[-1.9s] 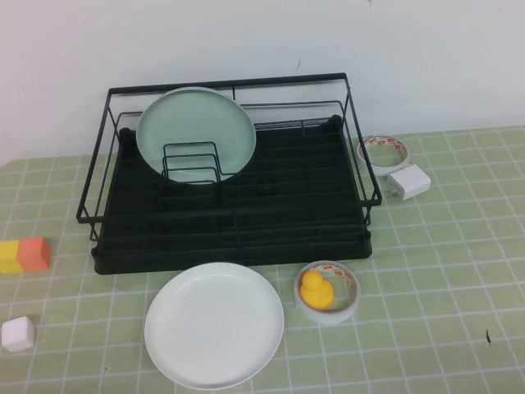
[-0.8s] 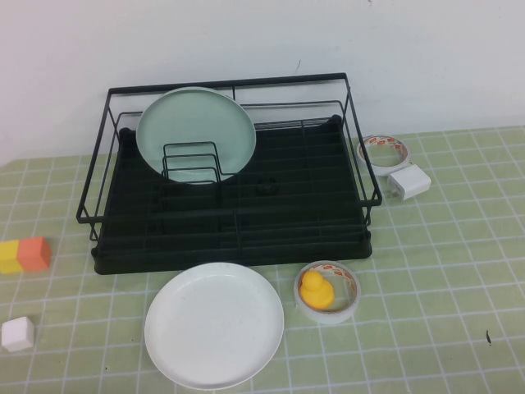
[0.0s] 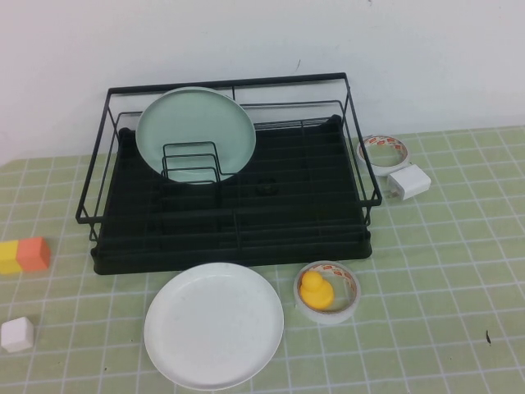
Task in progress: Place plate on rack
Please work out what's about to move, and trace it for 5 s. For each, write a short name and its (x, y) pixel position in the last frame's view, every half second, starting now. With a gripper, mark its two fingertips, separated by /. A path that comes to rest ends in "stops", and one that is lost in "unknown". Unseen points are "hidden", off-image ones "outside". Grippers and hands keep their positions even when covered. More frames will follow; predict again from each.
white plate: (214, 325) (214, 325) (214, 325) (214, 325) (214, 325) (207, 325) (174, 320) (132, 307) (91, 290) (51, 273) (120, 198)
robot's left gripper: outside outside outside (24, 361)/(24, 361) (26, 354)/(26, 354) (35, 359)/(35, 359) (39, 357)/(39, 356) (24, 361)/(75, 344) (51, 350)/(60, 348) outside (66, 155)/(76, 165)
robot's right gripper: outside outside outside (391, 324)/(391, 324) (280, 315)/(292, 314) (255, 328)/(275, 330) (251, 323)/(252, 323) (208, 289)/(209, 288) (200, 294)/(201, 292) (195, 236)/(209, 213) (334, 263)/(334, 262)

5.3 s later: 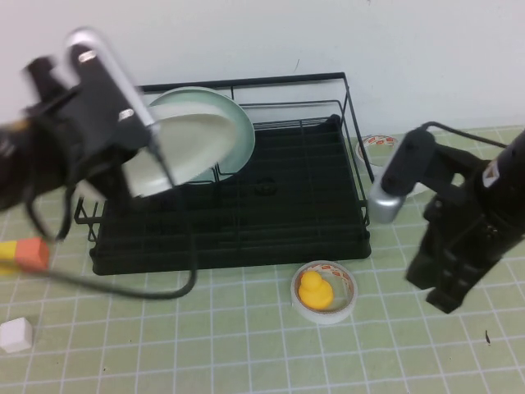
white plate: (161, 153) (201, 129) (199, 118) (198, 115) (193, 114) (192, 117) (191, 114) (195, 132) (195, 146) (191, 150) (187, 154)
robot's left gripper: (149, 113)/(155, 122) (200, 69)/(203, 78) (207, 95)/(209, 103) (203, 74)/(204, 82) (197, 94)/(199, 102) (194, 91)/(197, 99) (193, 85)/(196, 94) (199, 105)/(202, 113) (203, 121)/(209, 138) (200, 110)/(209, 139) (148, 36)/(164, 54)
robot's right gripper: (398, 266)/(398, 265) (420, 276)/(420, 276) (421, 277)/(421, 276) (424, 276)/(424, 275) (424, 276)/(425, 275) (427, 274)/(427, 274) (425, 272)/(425, 272) (423, 268)/(423, 268) (423, 268)/(423, 268) (428, 275)/(429, 274) (471, 251)/(471, 251)

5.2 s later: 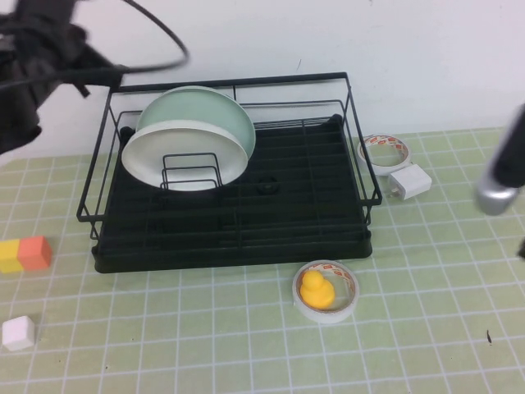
robot's left gripper: (77, 32)/(80, 34) (155, 131)/(156, 131) (178, 124)/(178, 124) (176, 96)/(176, 96) (136, 49)/(136, 49) (154, 143)/(154, 143) (108, 173)/(108, 173) (78, 160)/(79, 160) outside outside outside
robot's right gripper: (507, 237)/(507, 237) outside outside outside outside outside outside stops

